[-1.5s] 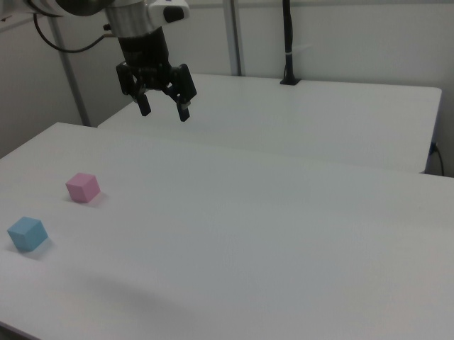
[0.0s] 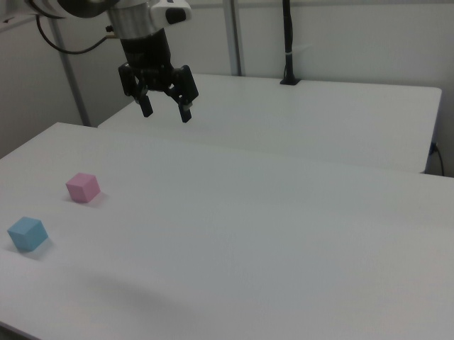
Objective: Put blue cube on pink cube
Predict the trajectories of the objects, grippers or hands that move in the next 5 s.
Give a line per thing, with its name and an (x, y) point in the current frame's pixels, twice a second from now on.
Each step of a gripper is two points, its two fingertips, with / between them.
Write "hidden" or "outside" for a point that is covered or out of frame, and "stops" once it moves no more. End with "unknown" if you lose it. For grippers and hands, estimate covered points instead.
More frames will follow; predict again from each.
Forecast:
gripper: (187, 121)/(152, 116) (188, 121)/(152, 117) (188, 121)/(152, 116) (191, 117)/(156, 113) (191, 119)/(156, 115) (188, 119)/(153, 115) (179, 125)/(143, 122) (149, 133)/(116, 129) (69, 148)/(42, 144) (35, 189)/(9, 184) (26, 214)/(0, 209)

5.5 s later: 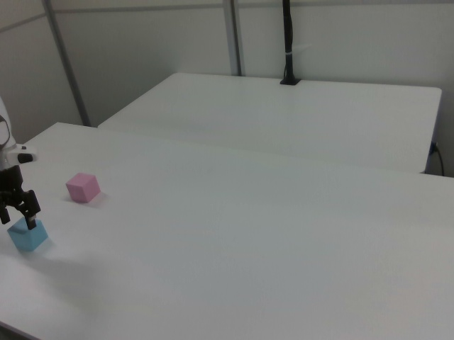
blue cube: (28, 234) (30, 225) (33, 217) (39, 200) (49, 171) (57, 160) (64, 161) (71, 163) (72, 167) (73, 171) (76, 173)
gripper: (31, 228)/(5, 223) (38, 234)/(15, 229) (33, 232)/(17, 229) (45, 207)/(29, 204) (57, 171)/(42, 168) (63, 160)/(47, 157) (72, 166)/(57, 163) (77, 167)/(62, 164) (76, 169)/(61, 166) (77, 173)/(62, 170) (82, 171)/(59, 167)

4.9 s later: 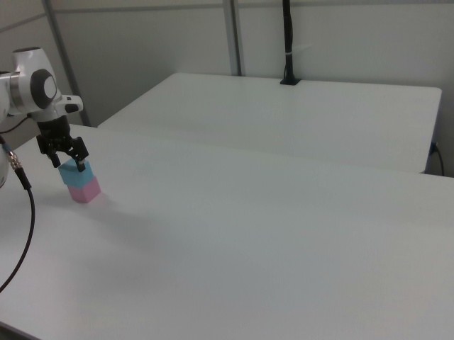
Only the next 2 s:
gripper: (82, 171)/(59, 167) (88, 151)/(66, 146) (98, 108)/(78, 99) (127, 112)/(104, 103) (143, 122)/(116, 114)

